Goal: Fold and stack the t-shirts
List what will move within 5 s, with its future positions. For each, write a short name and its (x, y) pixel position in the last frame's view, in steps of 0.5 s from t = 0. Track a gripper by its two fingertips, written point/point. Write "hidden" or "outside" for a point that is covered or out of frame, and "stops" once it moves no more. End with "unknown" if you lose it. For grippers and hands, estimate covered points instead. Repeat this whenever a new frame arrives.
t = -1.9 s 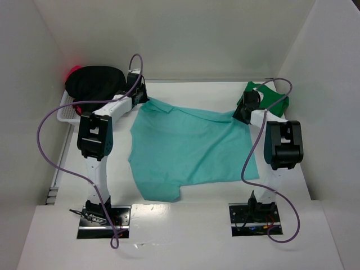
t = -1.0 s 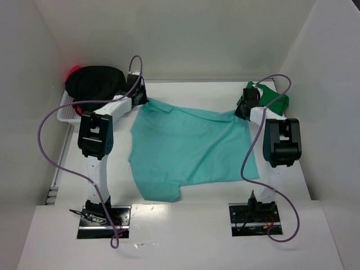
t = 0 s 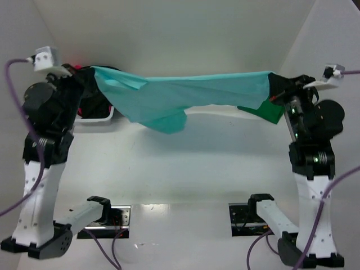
teal t-shirt: (174, 97) (174, 132) (181, 115) (188, 97) (167, 123) (178, 156) (185, 160) (184, 144) (187, 133) (167, 110) (178, 145)
robot's left gripper: (92, 68)/(92, 68) (63, 81)/(63, 81) (123, 76)/(123, 76) (127, 66)/(127, 66) (59, 100)/(59, 100) (65, 109)/(65, 109) (123, 94)/(123, 94) (141, 83)/(141, 83) (141, 82)/(141, 82) (61, 74)/(61, 74) (50, 95)/(50, 95)
robot's right gripper: (270, 73)/(270, 73) (274, 101)/(274, 101) (245, 98)/(245, 98) (250, 79)/(250, 79) (282, 111)/(282, 111) (286, 107)/(286, 107) (247, 110)/(247, 110) (239, 99)/(239, 99) (242, 91)/(242, 91) (290, 91)/(290, 91) (295, 96)/(295, 96)

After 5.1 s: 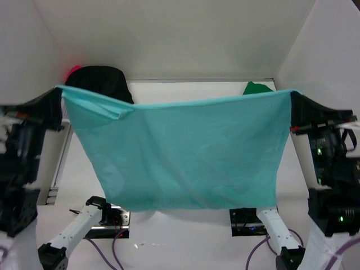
teal t-shirt: (180, 151) (181, 147) (182, 143) (182, 140) (182, 140) (182, 141) (182, 147) stops
robot's left gripper: (62, 83)/(62, 83) (122, 79)/(122, 79) (141, 92)/(141, 92) (142, 80)/(142, 80) (145, 79)/(145, 79) (142, 92)/(142, 92) (140, 113)/(140, 113) (149, 124)/(149, 124) (145, 130)/(145, 130) (142, 129)/(142, 129) (137, 133)/(146, 131)
robot's right gripper: (294, 88)/(294, 88) (247, 102)/(247, 102) (237, 113)/(237, 113) (236, 94)/(236, 94) (236, 95)/(236, 95) (239, 101)/(239, 101) (240, 106)/(240, 106) (240, 112)/(240, 112) (241, 121)/(241, 121) (243, 126)/(243, 126) (241, 125)/(246, 128)

